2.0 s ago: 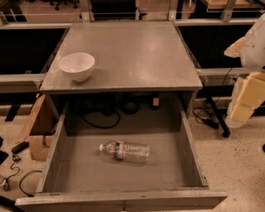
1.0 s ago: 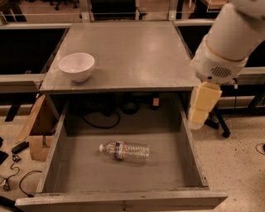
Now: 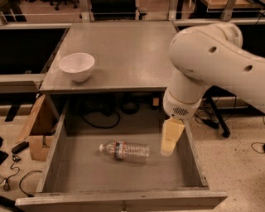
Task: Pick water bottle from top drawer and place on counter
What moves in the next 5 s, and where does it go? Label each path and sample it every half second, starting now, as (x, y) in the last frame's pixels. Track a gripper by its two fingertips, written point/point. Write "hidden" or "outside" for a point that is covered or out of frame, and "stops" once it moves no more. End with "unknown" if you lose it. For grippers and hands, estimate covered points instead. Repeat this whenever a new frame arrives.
robot gripper with yellow fingers: (166, 154)/(167, 101) (161, 156)/(164, 106) (157, 159)/(160, 111) (148, 166)/(151, 123) (140, 171)/(143, 130) (130, 172)/(132, 134) (122, 173)/(125, 136) (118, 170)/(120, 140) (117, 162)/(119, 149) stops

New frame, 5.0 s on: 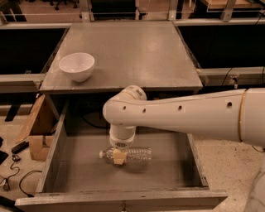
clear plastic water bottle: (127, 155) (142, 138) (164, 122) (185, 98) (201, 63) (194, 56) (181, 40) (160, 25) (145, 25) (135, 25) (133, 22)
robot gripper with yellow fingers: (118, 164)/(120, 151) (134, 146)/(135, 133) (155, 128)/(156, 113) (176, 100)/(175, 86) (190, 61)/(192, 49) (183, 54)/(186, 42) (171, 39)/(174, 28) (150, 24)/(156, 14) (137, 23)/(145, 14) (128, 22)/(138, 13) (125, 17)/(137, 9)

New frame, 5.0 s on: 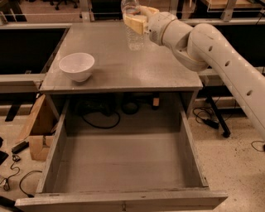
clear plastic water bottle: (133, 22) (132, 21) (131, 19) (134, 20) (140, 25) (142, 27) (145, 29) (145, 31) (146, 32) stops
robot gripper with yellow fingers: (125, 17)/(137, 9) (124, 17)/(137, 8) (123, 15)/(137, 7) (127, 16)/(141, 9) (133, 21)/(147, 15) (136, 23)/(150, 17) (138, 25)/(153, 20) (139, 26)/(153, 22) (139, 28)/(154, 24) stops

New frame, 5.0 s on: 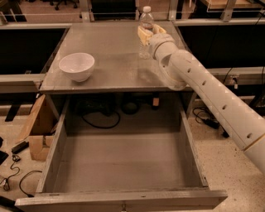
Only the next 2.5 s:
robot gripper with yellow fingers: (139, 29)/(154, 26) (140, 29)/(158, 26) (134, 33)/(166, 27) (124, 32)/(170, 23) (113, 20)/(162, 10) (124, 7)/(166, 3)

